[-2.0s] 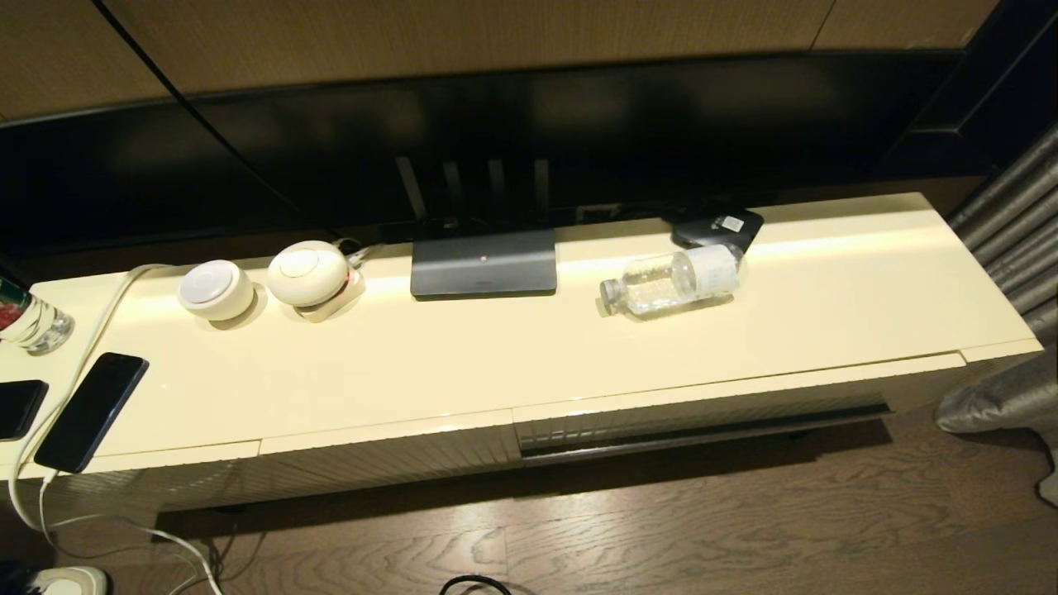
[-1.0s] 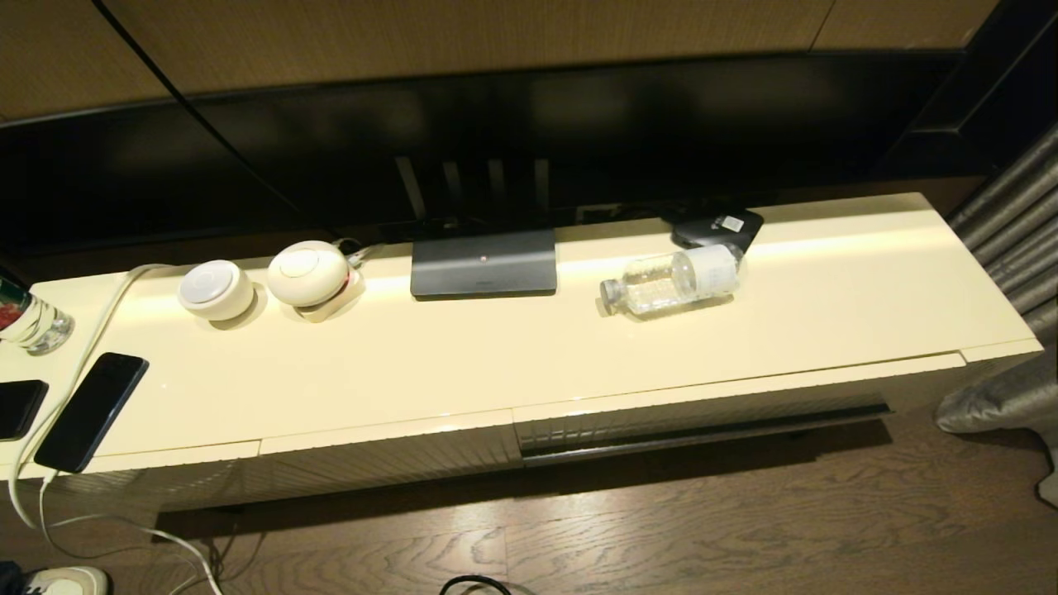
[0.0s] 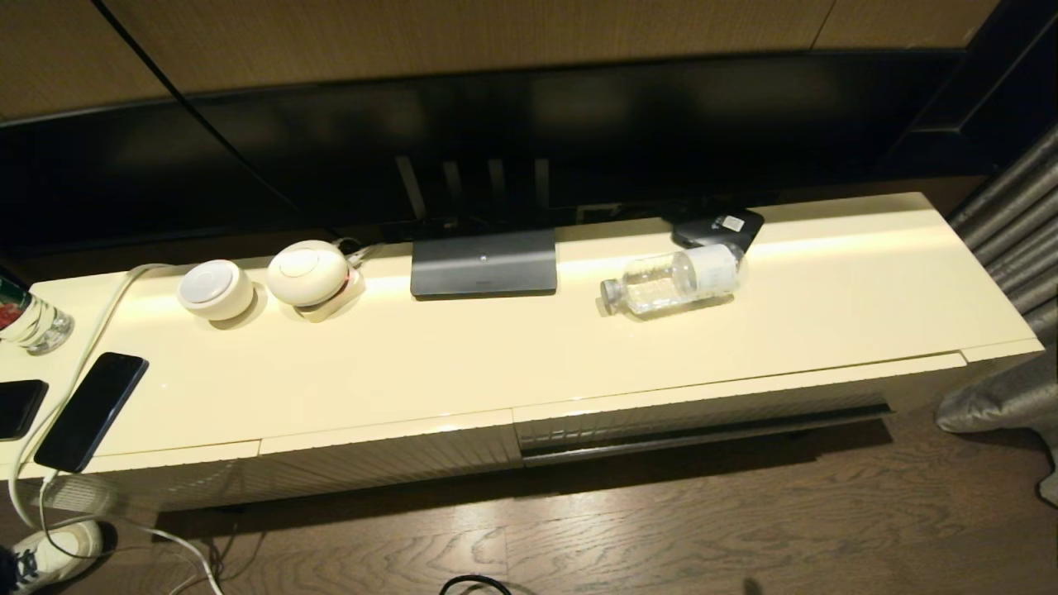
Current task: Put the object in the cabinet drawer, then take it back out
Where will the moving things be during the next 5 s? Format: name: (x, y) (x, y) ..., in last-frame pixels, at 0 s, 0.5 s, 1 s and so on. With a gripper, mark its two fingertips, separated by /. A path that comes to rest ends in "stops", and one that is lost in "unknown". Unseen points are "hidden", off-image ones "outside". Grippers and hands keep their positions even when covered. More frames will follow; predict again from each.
robot's right gripper: outside (1012, 369)/(1013, 366) (854, 379)/(854, 377) (792, 428)/(792, 427) (755, 466)/(755, 464) (739, 474)/(739, 472) (747, 490)/(747, 488) (769, 530)/(755, 485) (779, 550)/(754, 484) (770, 550)/(744, 477) (755, 531)/(734, 459)

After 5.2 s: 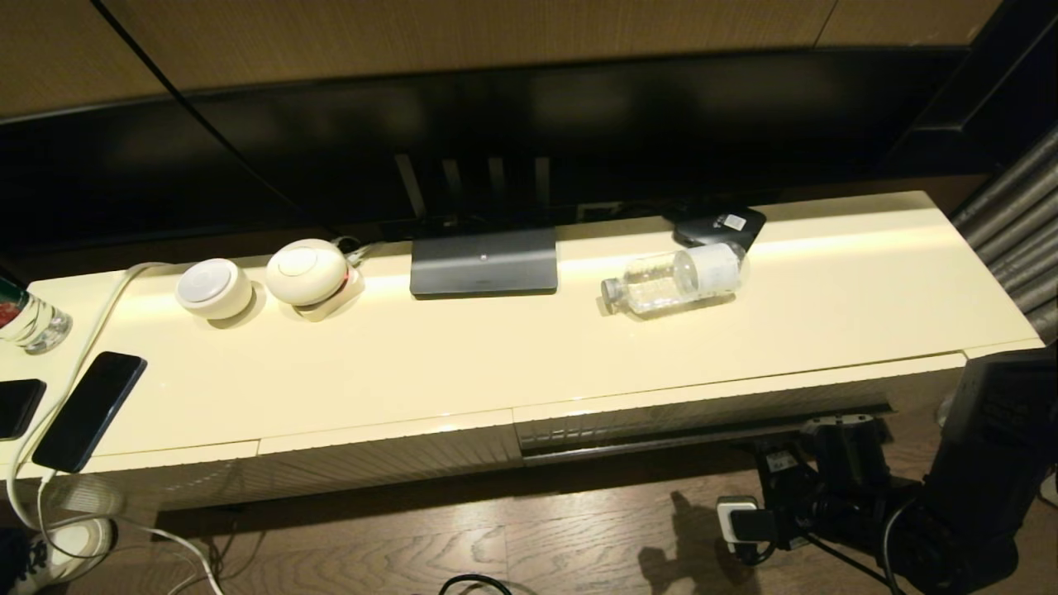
cream cabinet drawer: (704, 359) (704, 359) (704, 359) (704, 359) (708, 367) (720, 393) (724, 402) stops
robot's right gripper: (746, 519)/(730, 448) (731, 499)/(720, 430) (725, 492)/(717, 425) (726, 501)/(716, 433) (735, 525)/(722, 453) (757, 569)/(738, 490) (771, 590)/(749, 506) (776, 573)/(758, 489) (816, 593)/(803, 541) (836, 532)/(836, 530) (863, 514)/(864, 512)

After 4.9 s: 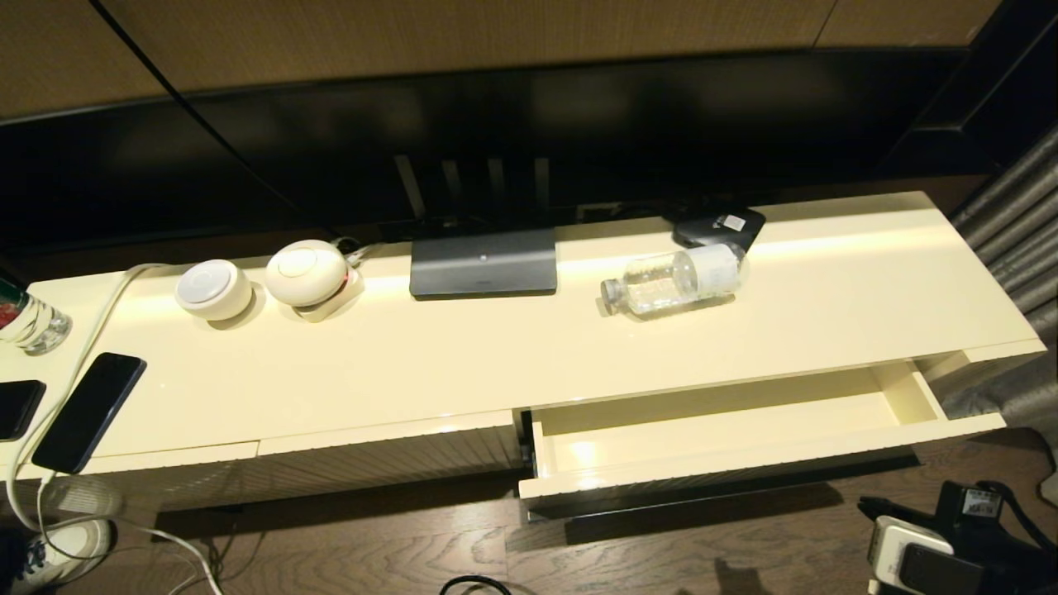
robot's right gripper: (862, 513)/(862, 512) (848, 462)/(849, 461) (797, 407)/(798, 405) (786, 405)/(786, 404) (778, 402)/(778, 401) (768, 384)/(769, 383) (757, 380)/(758, 379) (746, 377)/(747, 376) (750, 403)/(751, 402) (764, 430)/(765, 430) (779, 454)/(781, 454)

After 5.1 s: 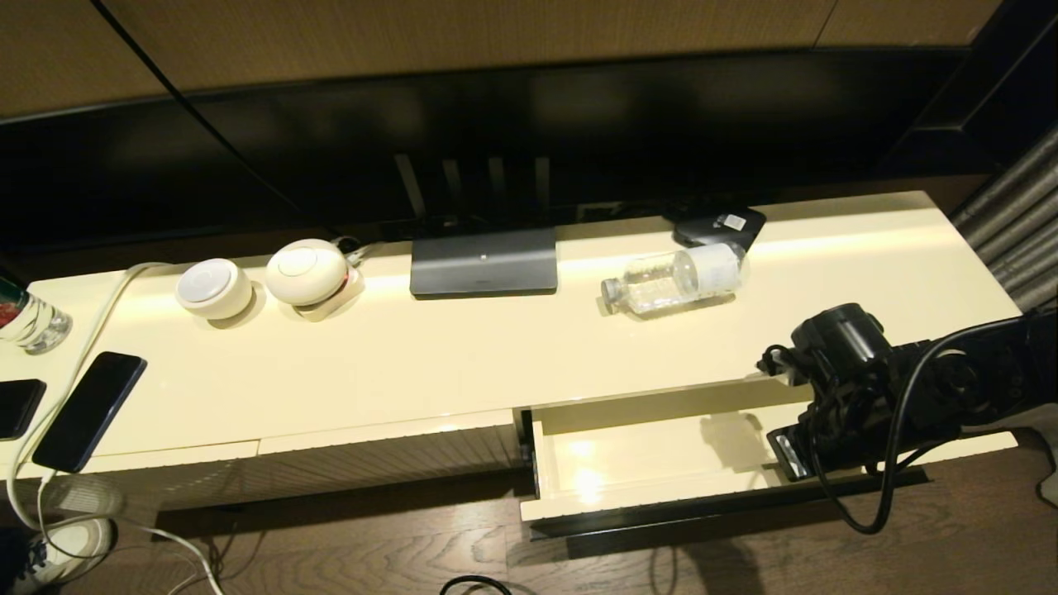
cream cabinet drawer: (732, 420) (740, 440) (747, 461) (749, 465) stops
robot's right gripper: (781, 459)/(782, 459) (787, 499)/(788, 499) (802, 536)/(804, 536) (817, 556)/(818, 555) (804, 503)/(806, 503) (859, 475)/(860, 474) (901, 371)/(904, 370) (865, 280)/(866, 279) (795, 271)/(796, 269) (757, 265)/(757, 263) (719, 296)/(719, 294)

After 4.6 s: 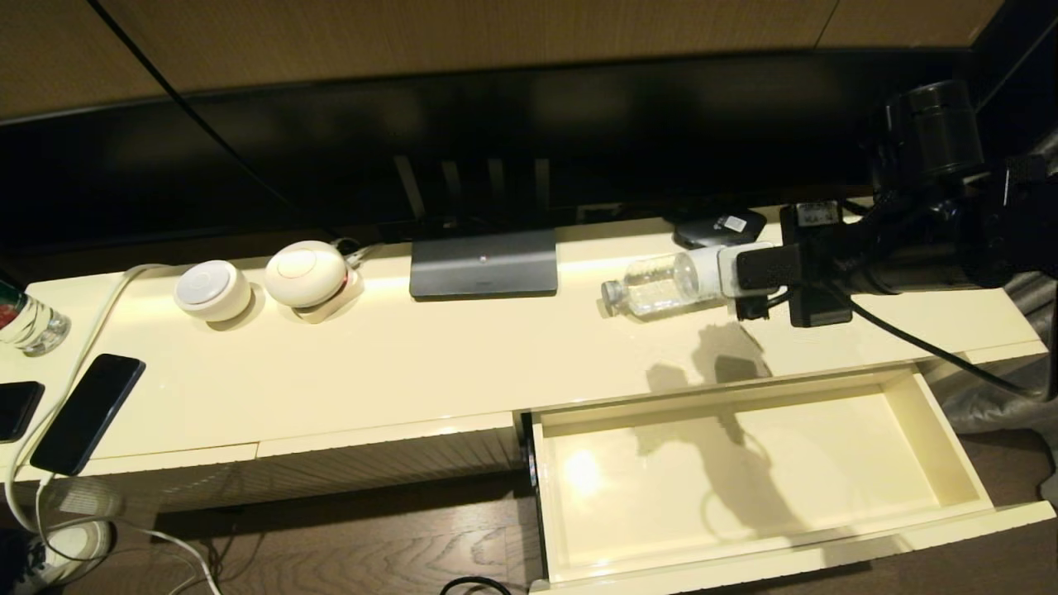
clear plastic water bottle: (671, 283) (671, 283) (671, 283) (671, 283) (671, 283) (671, 282) (670, 280) (670, 277) (676, 273) (692, 276) (727, 344)
robot's right gripper: (751, 272)/(750, 270) (717, 299)/(716, 297) (720, 303)/(716, 271) (727, 304)/(723, 239) (712, 303)/(708, 229) (700, 301)/(694, 227) (682, 304)/(678, 232) (682, 289)/(680, 247) (686, 281)/(685, 245) (704, 289)/(704, 248) (745, 363)/(746, 319)

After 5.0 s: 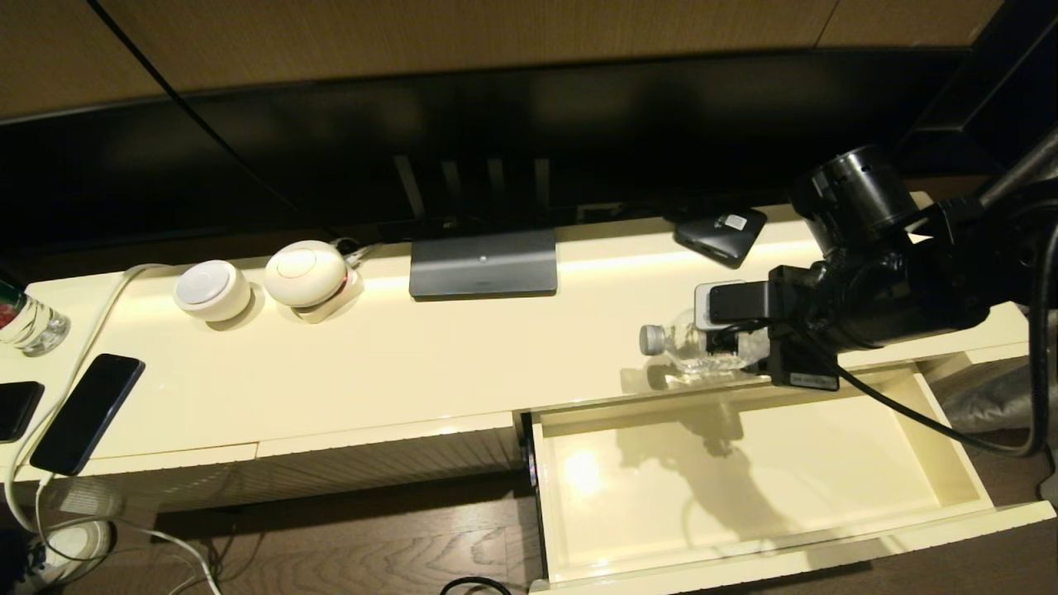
clear plastic water bottle: (727, 344) (736, 387) (740, 415) (737, 421) (735, 427) (730, 435) (725, 449) (728, 468) (735, 494) stops
robot's right gripper: (745, 363)/(746, 319) (768, 414)/(769, 369) (757, 446)/(758, 404) (751, 450)/(750, 411) (752, 445)/(749, 408) (749, 453)/(746, 401) (750, 457)/(746, 394) (768, 430)/(766, 362) (802, 416)/(802, 333) (861, 448)/(858, 397) (918, 483)/(918, 481)

